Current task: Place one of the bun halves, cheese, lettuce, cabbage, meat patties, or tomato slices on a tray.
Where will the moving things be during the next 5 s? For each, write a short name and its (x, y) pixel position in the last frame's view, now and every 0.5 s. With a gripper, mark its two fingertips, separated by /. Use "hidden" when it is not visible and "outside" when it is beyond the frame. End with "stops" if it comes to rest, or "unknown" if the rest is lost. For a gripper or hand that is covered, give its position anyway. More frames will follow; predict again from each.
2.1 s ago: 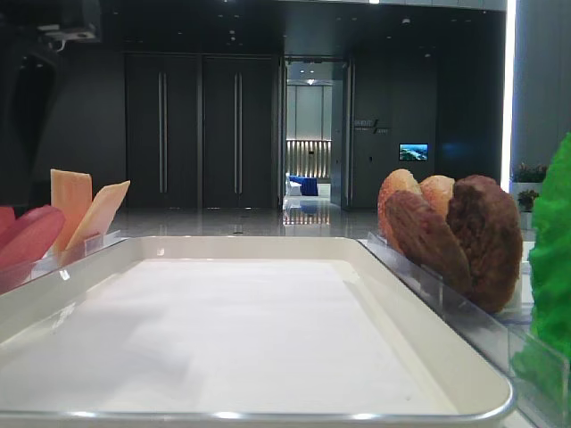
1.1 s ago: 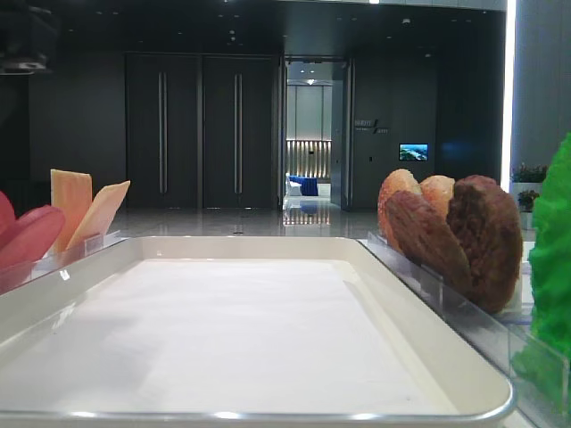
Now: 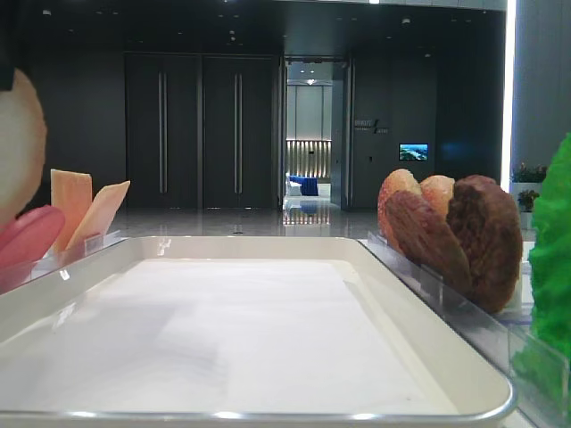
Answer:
toasted bottom bun half: (5, 148) (45, 153) (151, 157) (229, 180) (254, 225) (259, 253) (245, 256) (225, 271) (219, 286) (212, 301) (208, 310)
black robot gripper: (0, 93)/(4, 87) (28, 100)/(55, 98) (126, 113)/(159, 108) (196, 138)/(227, 129) (218, 183)/(248, 173) (223, 215)/(252, 203) (196, 232)/(245, 211) (156, 258)/(226, 224) outside outside outside

